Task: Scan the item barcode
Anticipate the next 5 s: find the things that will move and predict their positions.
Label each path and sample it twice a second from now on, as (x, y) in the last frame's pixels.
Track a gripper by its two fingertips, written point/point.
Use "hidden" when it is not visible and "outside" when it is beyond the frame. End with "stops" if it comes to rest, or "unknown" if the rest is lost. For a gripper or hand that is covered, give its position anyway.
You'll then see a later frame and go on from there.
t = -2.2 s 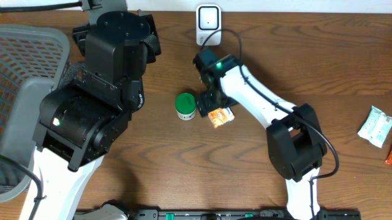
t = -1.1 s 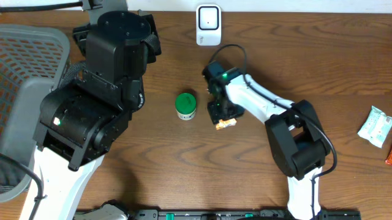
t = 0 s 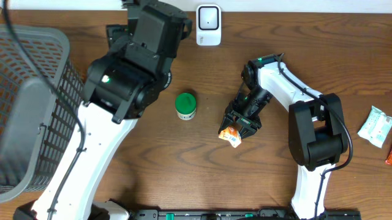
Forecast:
small orange packet: (231, 136) (230, 114) (230, 97) hidden hidden hidden hidden hidden (390, 73) (388, 104) hidden
robot's left gripper: (121, 29)/(157, 28) (119, 24)/(155, 24) (110, 23)/(146, 22) (100, 23)/(137, 20) (62, 30)/(107, 21) stops
robot's right gripper: (221, 134)/(234, 141) (222, 131)/(232, 135) (221, 78)/(231, 79) (213, 18)/(225, 16) (202, 9)/(213, 6) (203, 13)/(213, 11) (207, 21)/(215, 19) (298, 21)/(311, 19) outside (391, 95)/outside (391, 43)/outside

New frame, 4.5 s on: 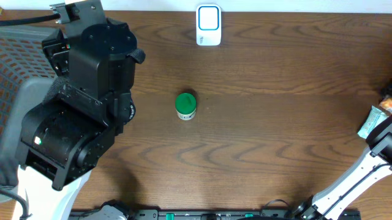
white jar with green lid: (186, 106) (186, 106) (186, 106) (186, 106) (186, 106) (186, 106) (188, 107) (200, 108) (205, 107) stops
robot's right gripper: (391, 95)/outside (391, 43)/outside (238, 44)/(265, 49) (178, 74)/(207, 78) (172, 98)/(201, 106) (172, 109)/(198, 118) (177, 110)/(193, 116) (193, 118)/(211, 116) (198, 114)/(219, 110) (197, 112)/(216, 108) (195, 110)/(216, 108)

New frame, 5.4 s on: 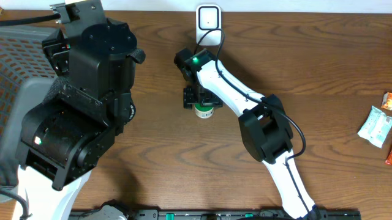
white jar with green lid: (204, 105) (203, 109) (218, 100) (232, 87) (238, 50) hidden hidden hidden hidden hidden hidden
robot's right gripper: (193, 107)/(215, 107) (194, 109)/(211, 110) (208, 106)/(226, 106) (221, 88)/(238, 90) (222, 54)/(239, 55) outside outside outside (207, 10)/(224, 7) (205, 15)/(222, 12) outside

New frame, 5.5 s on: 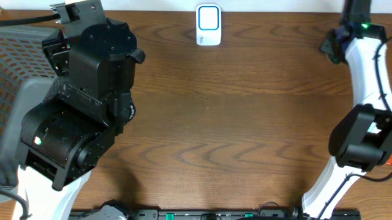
robot's right gripper: (331, 47)/(349, 55) (361, 76)/(376, 88) (356, 91)/(371, 105) (379, 71)/outside (375, 41)/outside (373, 79)/outside outside (376, 162)/outside (314, 131)/(379, 116) (295, 128)/(345, 118) (281, 122)/(320, 113)

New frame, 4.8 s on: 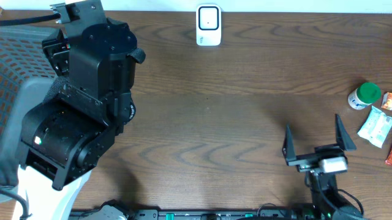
robot's left gripper: (62, 32)/(107, 23) (62, 32)/(107, 23) (62, 32)/(107, 23) (62, 32)/(107, 23) (77, 37)/(120, 32) (71, 42)/(111, 36) (72, 102)/(105, 98) (85, 120)/(114, 116) (92, 128)/(119, 123) stops
robot's right gripper: (288, 123)/(331, 114) (279, 124)/(315, 117) (277, 128)/(311, 121) stops

